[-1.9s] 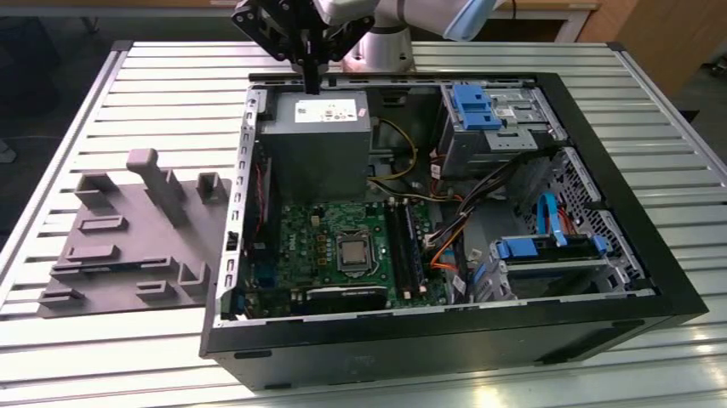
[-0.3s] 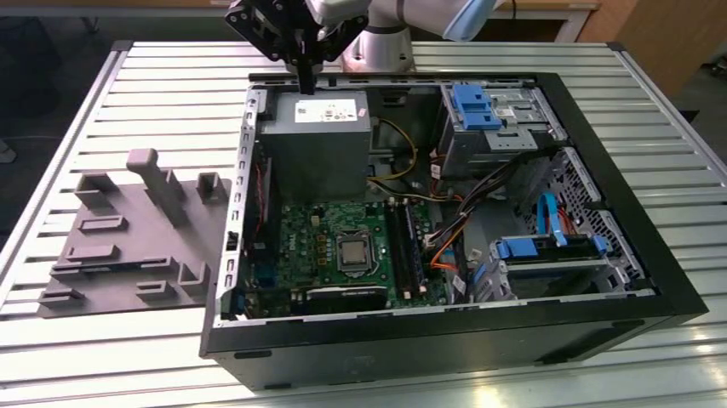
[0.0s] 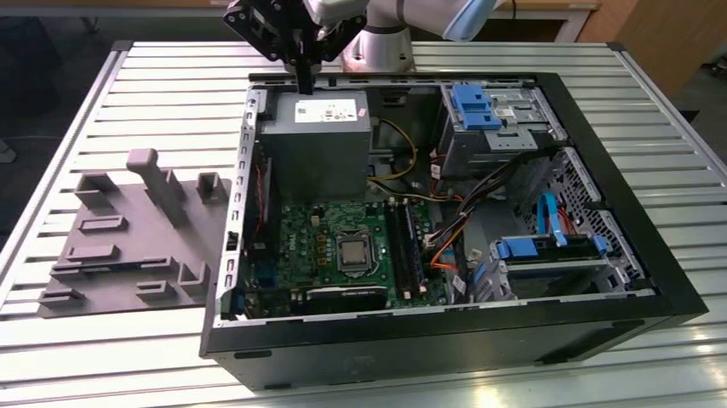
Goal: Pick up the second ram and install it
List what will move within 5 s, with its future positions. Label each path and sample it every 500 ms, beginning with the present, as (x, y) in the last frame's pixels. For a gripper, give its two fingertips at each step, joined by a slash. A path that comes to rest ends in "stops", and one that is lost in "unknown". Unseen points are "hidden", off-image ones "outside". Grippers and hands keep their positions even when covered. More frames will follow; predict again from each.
gripper: (308, 94)/(308, 94) (306, 94)/(305, 94) (303, 94)/(302, 94) (300, 94)/(300, 94) (298, 94)/(298, 94) (296, 94)/(295, 94) (293, 94)/(293, 94) (292, 94)/(292, 94) (290, 94)/(290, 94) stops

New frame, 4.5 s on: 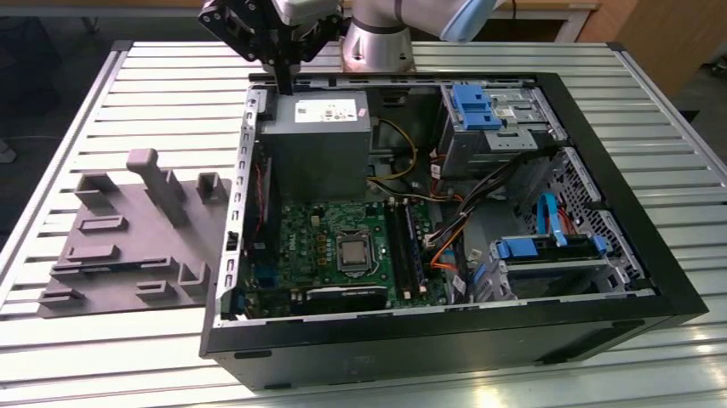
gripper: (288, 94)/(288, 94) (286, 94)/(285, 94) (283, 94)/(283, 94) (281, 95)/(280, 95) (279, 95)/(278, 95) (276, 95)/(276, 95) (274, 95)/(274, 95) (272, 95)/(271, 95) (270, 95)/(269, 95) (266, 95)/(266, 95) (262, 95)/(262, 95)

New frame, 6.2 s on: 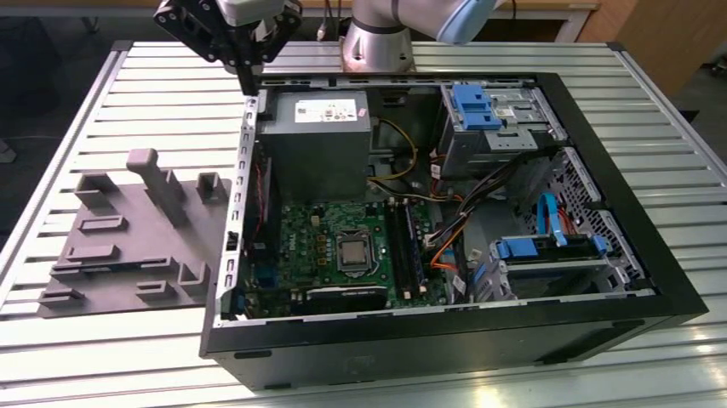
gripper: (253, 95)/(252, 95) (250, 95)/(249, 95) (246, 96)/(245, 96) (242, 96)/(242, 96) (238, 96)/(238, 96) (235, 96)/(234, 96) (230, 96)/(230, 96) (225, 97)/(225, 96) (219, 97)/(219, 97) (215, 98)/(214, 98) (211, 98)/(210, 98)

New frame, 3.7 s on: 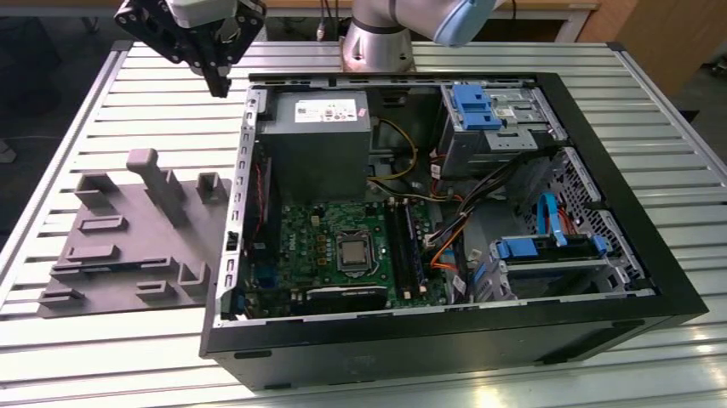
gripper: (223, 97)/(222, 97) (218, 97)/(217, 97) (213, 98)/(213, 98) (209, 98)/(209, 98) (205, 99)/(205, 99) (202, 99)/(202, 99) (199, 99)/(198, 99) (195, 99)/(195, 99) (192, 100)/(192, 100) (189, 100)/(188, 100) (185, 100)/(184, 100)

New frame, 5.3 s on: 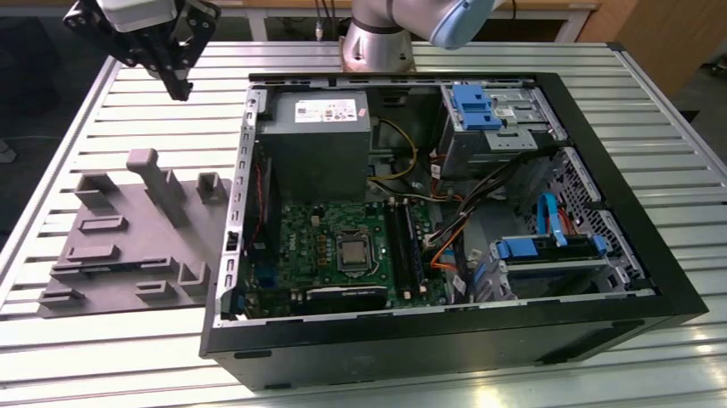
gripper: (183, 100)/(182, 100) (179, 100)/(178, 100) (175, 101)/(174, 101) (171, 101)/(170, 101) (167, 101)/(166, 101) (161, 101)/(161, 101) (157, 102)/(157, 102) (154, 102)/(154, 102) (152, 102)/(151, 102) (149, 102)/(148, 102) (145, 102)/(145, 102)

